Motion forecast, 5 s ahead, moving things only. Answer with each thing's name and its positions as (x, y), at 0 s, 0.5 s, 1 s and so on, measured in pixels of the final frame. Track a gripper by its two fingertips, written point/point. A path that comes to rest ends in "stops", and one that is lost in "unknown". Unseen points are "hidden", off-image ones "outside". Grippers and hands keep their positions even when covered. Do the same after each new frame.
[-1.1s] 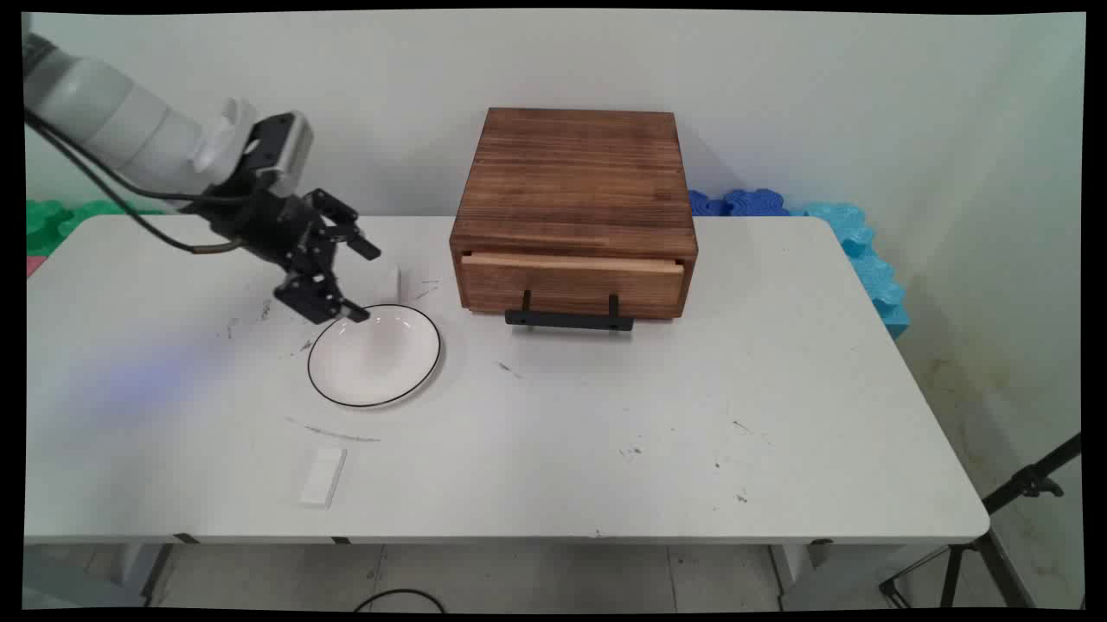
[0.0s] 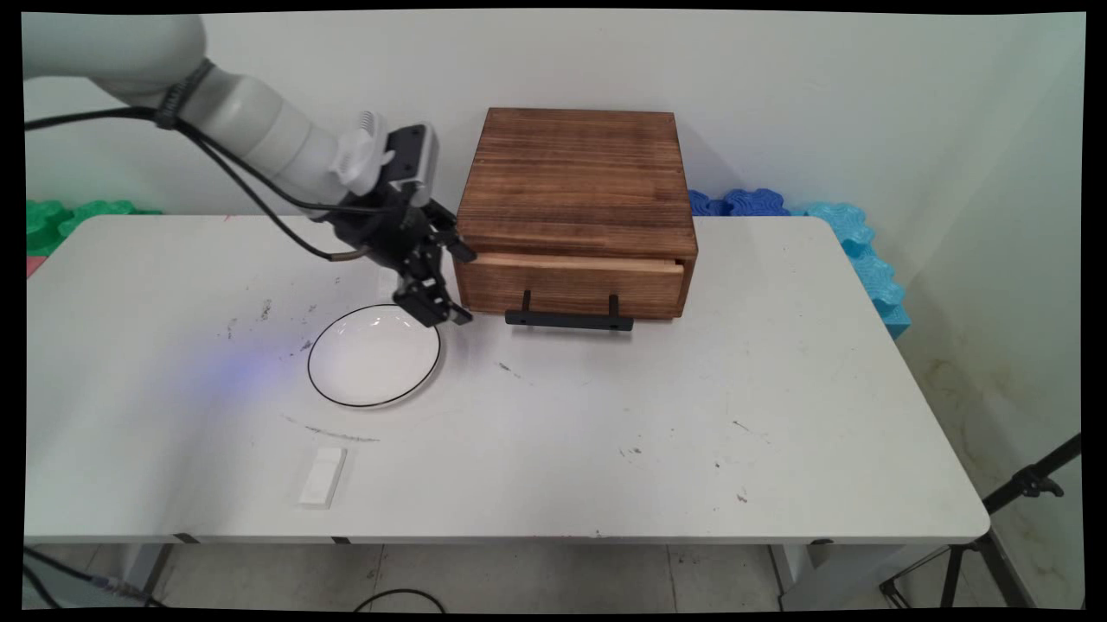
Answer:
wooden drawer with black handle: (573, 289) (573, 289) (573, 289) (573, 289) (573, 289) (573, 289) (573, 290) (573, 295) (573, 304) (572, 313) (572, 322)
black robot gripper: (474, 257)/(470, 320) (507, 265)/(506, 326) (536, 278)/(536, 340) (554, 290)/(556, 351) (566, 298)/(570, 359) (571, 306)/(577, 366) (572, 314)/(579, 373) (570, 325)/(577, 388) (566, 345)/(573, 409) (562, 364)/(568, 432) (559, 384)/(563, 454)

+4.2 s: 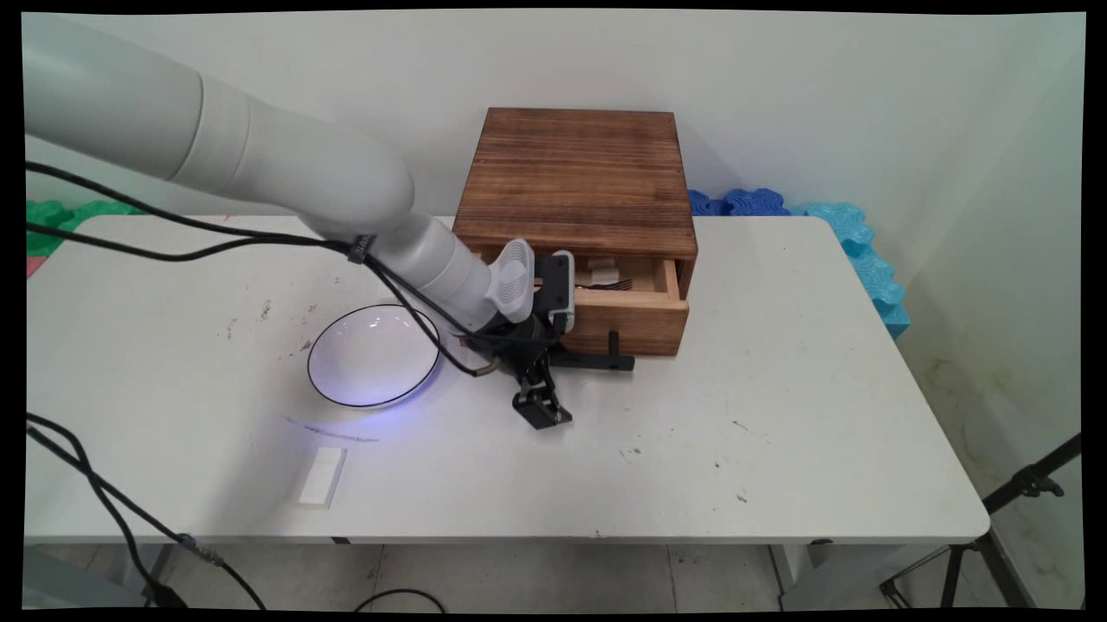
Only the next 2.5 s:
wooden drawer with black handle: (573, 308) (572, 316) (571, 325) (571, 334) (571, 344) (571, 354)
black robot gripper: (564, 352)/(571, 418) (561, 372)/(566, 441) (558, 391)/(561, 463) (555, 411)/(557, 485) (552, 430)/(551, 509) (549, 450)/(545, 532)

